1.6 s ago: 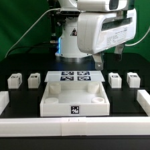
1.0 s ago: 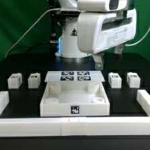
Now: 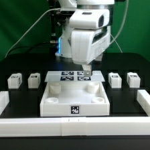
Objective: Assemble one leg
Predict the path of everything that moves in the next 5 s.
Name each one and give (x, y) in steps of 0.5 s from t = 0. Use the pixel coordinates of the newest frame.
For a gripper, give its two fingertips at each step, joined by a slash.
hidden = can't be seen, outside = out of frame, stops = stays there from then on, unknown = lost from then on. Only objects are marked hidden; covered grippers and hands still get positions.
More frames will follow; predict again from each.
white square tabletop: (75, 98) (75, 98) (75, 98) (75, 98) (75, 98) (74, 98) (74, 98) (79, 99) (92, 101) (104, 103) (112, 105)
gripper: (93, 74)/(101, 67) (80, 77)/(87, 69) (80, 77)/(85, 69) (82, 81)/(79, 73) (79, 89)/(77, 80) (80, 87)/(79, 80) (79, 84)/(79, 83) (79, 84)/(79, 83) (94, 87)/(94, 86) (110, 90)/(109, 89) (113, 91)/(112, 90)

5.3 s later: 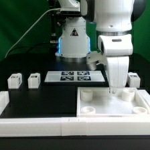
gripper: (113, 93)/(111, 88) (112, 94)/(110, 85) (105, 79)/(108, 72) (103, 78)/(109, 71) (98, 77)/(115, 72) (111, 75)/(133, 73) (128, 75)/outside (124, 73)/(146, 73) (125, 75)/(146, 74) (127, 78)/(148, 75) (126, 76)/(146, 73)

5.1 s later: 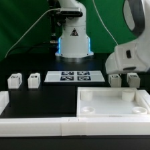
white table leg with tags: (134, 80) (134, 80) (134, 80) (134, 80) (135, 79) (133, 66) (130, 60) (133, 63) (130, 63) (133, 66) (135, 69)
gripper: (125, 74)/(145, 72) (128, 76)/(148, 75) (127, 80)/(146, 79) (127, 80)/(146, 80) (131, 80)/(140, 80) (130, 69)/(139, 69) (125, 59)/(135, 58) (128, 62)/(138, 61) (125, 61)/(135, 60) (127, 63)/(138, 61) (129, 65)/(140, 63)

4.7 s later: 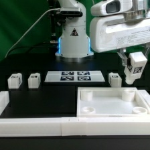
white table leg with tags: (135, 68) (134, 69) (133, 71) (134, 75) (135, 79) (138, 82) (141, 86) (142, 90) (143, 93) (143, 95) (143, 96)
gripper: (129, 65)/(140, 63) (129, 66)/(140, 64) (126, 66)/(138, 64) (128, 69)/(141, 68) (127, 72)/(139, 71) (134, 78)/(146, 76) (133, 80)/(146, 79) (136, 84)/(148, 82) (135, 87)/(147, 85) (136, 90)/(148, 88) (135, 91)/(149, 88)

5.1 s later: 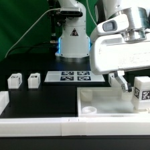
white table leg with tags: (143, 96) (143, 96) (143, 96) (143, 96) (143, 96) (143, 96) (143, 96) (142, 96) (139, 97) stops
gripper: (132, 91)/outside (128, 88)/outside (128, 82)/outside (129, 83)/outside (126, 85)/outside (126, 82)/outside (124, 86)/outside (130, 87)/(146, 83) (130, 88)/(142, 85) (131, 87)/(145, 86) (135, 86)/(148, 88)

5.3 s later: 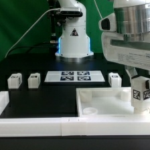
gripper: (138, 85)/(149, 88) (135, 83)/outside (130, 85)/outside (125, 89)/outside (129, 90)/outside (133, 89)/(145, 86) (133, 88)/(147, 86) (135, 86)/(149, 88) (141, 85)/outside (142, 85)/outside (132, 85)/outside

